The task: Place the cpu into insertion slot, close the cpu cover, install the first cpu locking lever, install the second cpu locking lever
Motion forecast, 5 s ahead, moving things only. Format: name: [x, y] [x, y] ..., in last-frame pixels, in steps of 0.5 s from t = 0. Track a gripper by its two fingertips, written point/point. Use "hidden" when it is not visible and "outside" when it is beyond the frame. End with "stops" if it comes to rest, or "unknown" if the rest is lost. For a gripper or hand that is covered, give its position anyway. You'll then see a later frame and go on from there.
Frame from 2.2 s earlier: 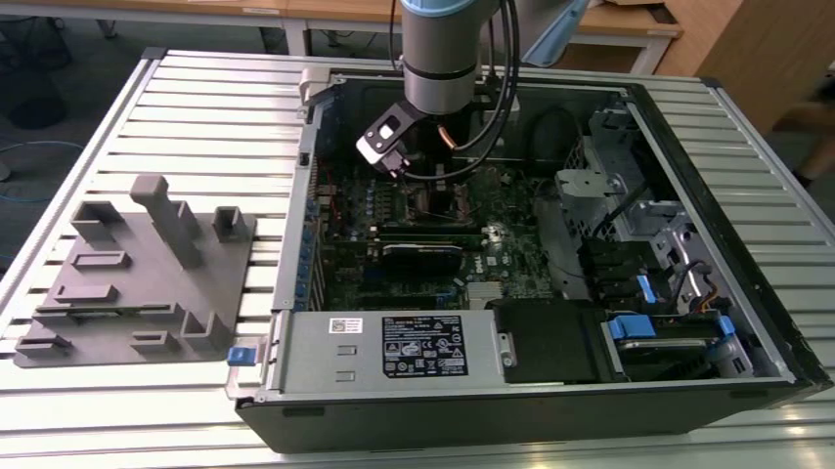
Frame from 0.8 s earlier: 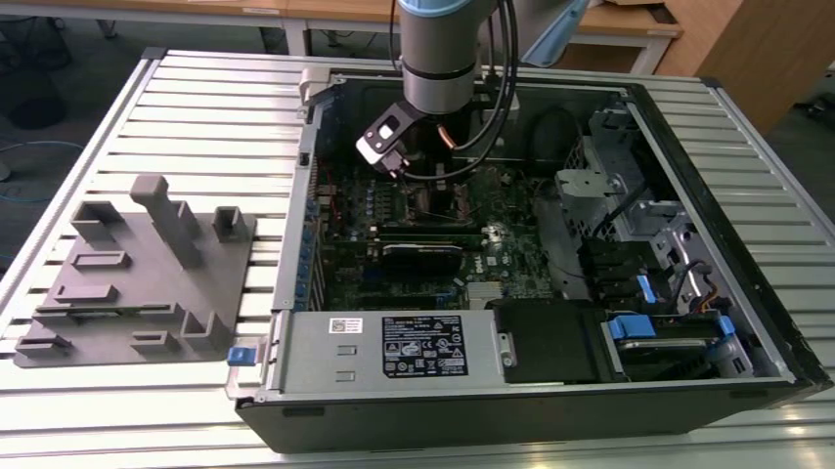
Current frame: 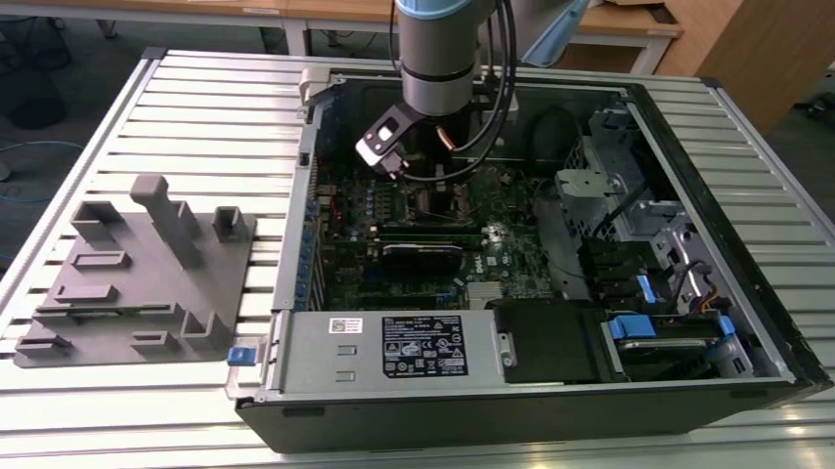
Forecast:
gripper: [438, 224]/[436, 201] [437, 225]/[435, 202] [437, 225]/[435, 202] [437, 225]/[435, 202] [437, 227]/[435, 200] [438, 226]/[435, 199] [438, 221]/[436, 194] [439, 217]/[436, 190] [439, 217]/[436, 190] [439, 213]/[437, 195] [438, 207]/[438, 201]

